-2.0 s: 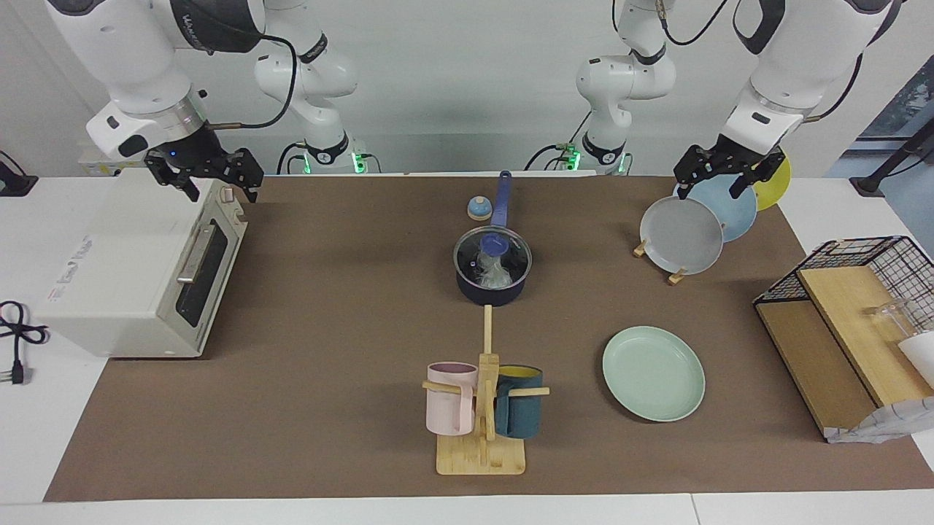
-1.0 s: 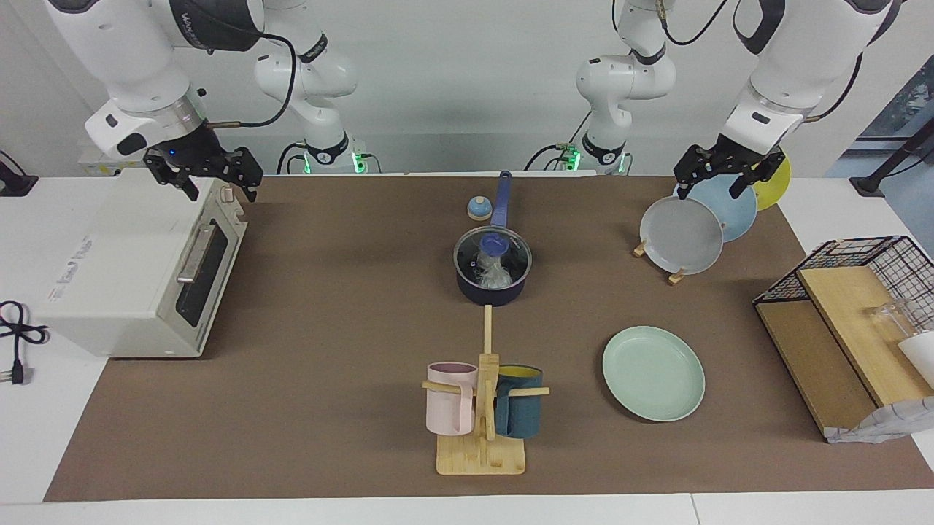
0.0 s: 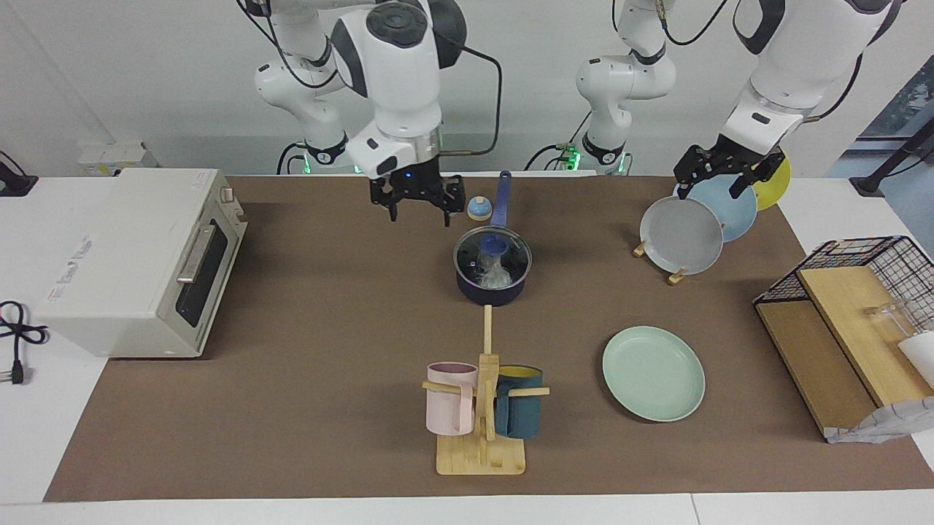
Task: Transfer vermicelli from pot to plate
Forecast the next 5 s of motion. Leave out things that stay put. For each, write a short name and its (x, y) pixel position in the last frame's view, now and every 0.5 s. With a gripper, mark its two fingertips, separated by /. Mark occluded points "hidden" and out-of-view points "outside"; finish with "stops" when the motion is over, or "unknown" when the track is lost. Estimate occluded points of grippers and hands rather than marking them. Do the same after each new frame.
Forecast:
glass lid with blue knob: (492, 258) (492, 258) (492, 258) (492, 258) (492, 258) (492, 258) (492, 258) (491, 259) (486, 261) (417, 281) (341, 296)
robot's left gripper: (685, 196)/(733, 194) (685, 196)/(733, 194) (685, 196)/(733, 194) (685, 196)/(733, 194) (685, 196)/(733, 194) (685, 196)/(733, 194) (685, 196)/(733, 194) (685, 196)/(733, 194) (685, 196)/(733, 194) (683, 196)/(732, 194) (633, 200)/(681, 197)
robot's right gripper: (395, 218)/(444, 223) (444, 226)/(491, 230) (480, 245)/(524, 253) (487, 241)/(529, 246) (478, 243)/(519, 244) (474, 244)/(514, 243) (478, 247)/(511, 245) (480, 248)/(507, 246) (473, 248)/(503, 248) (383, 271)/(417, 269) (300, 288)/(332, 287)

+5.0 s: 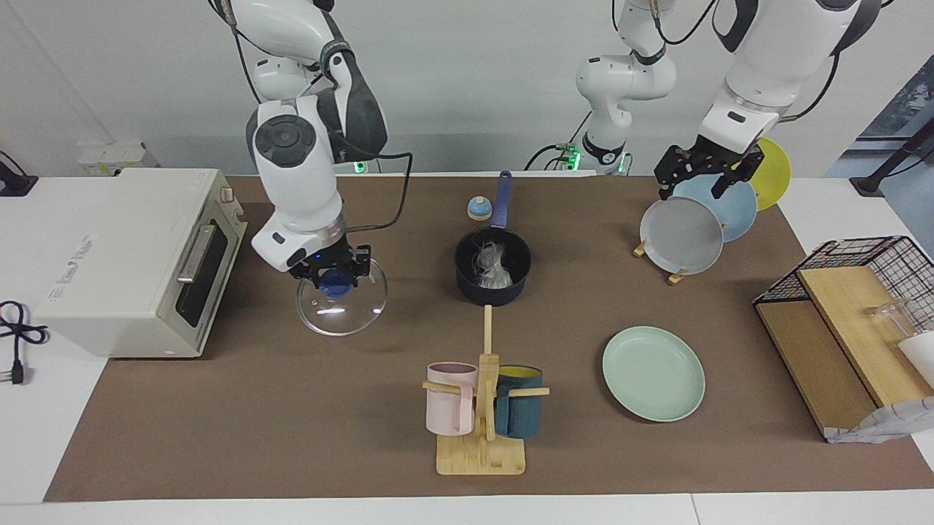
glass lid with blue knob: (341, 296) (327, 300) (305, 308) stops
white vermicelli bundle: (493, 270) (493, 270) (493, 270) (493, 270) (493, 270) (493, 270) (493, 271) (550, 261) (620, 273) (656, 336) (658, 373)
robot's left gripper: (633, 200)/(681, 197) (531, 224)/(574, 222) (488, 258)/(527, 254) (483, 261)/(520, 257) (474, 259)/(512, 255) (477, 267)/(502, 265) (489, 266)/(495, 265) (537, 231)/(544, 230) (647, 271)/(654, 270) (661, 339)/(668, 339) (658, 357)/(664, 357)
robot's right gripper: (300, 288)/(332, 287) (296, 296)/(326, 295) (285, 297)/(313, 297) (280, 293)/(321, 293) (253, 275)/(299, 277) (224, 216)/(276, 220) (222, 211)/(275, 215) (213, 203)/(268, 203) (214, 195)/(268, 195) stops

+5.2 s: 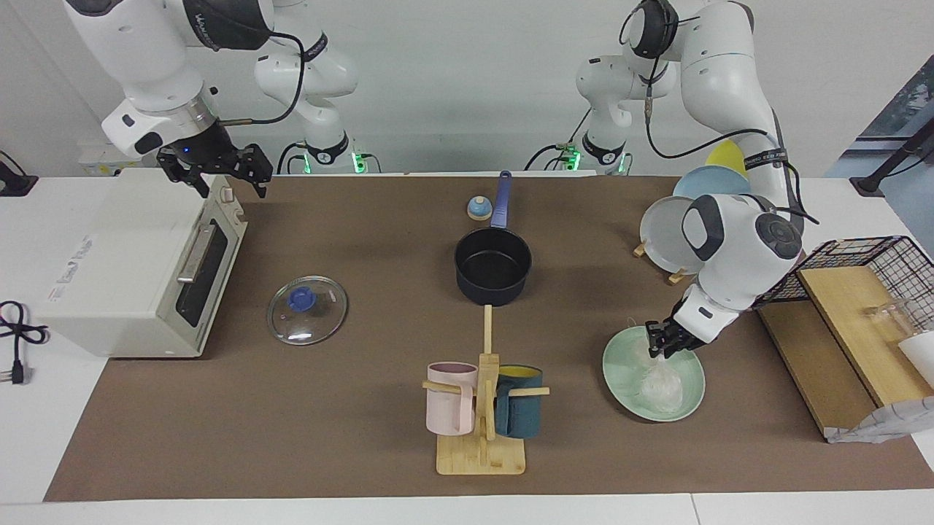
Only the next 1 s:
robot's left gripper: (656, 356)/(667, 357) (668, 324)/(711, 324) (698, 227)/(747, 225)
robot's right gripper: (209, 194)/(262, 195) (213, 201)/(265, 200) (190, 200)/(243, 200)

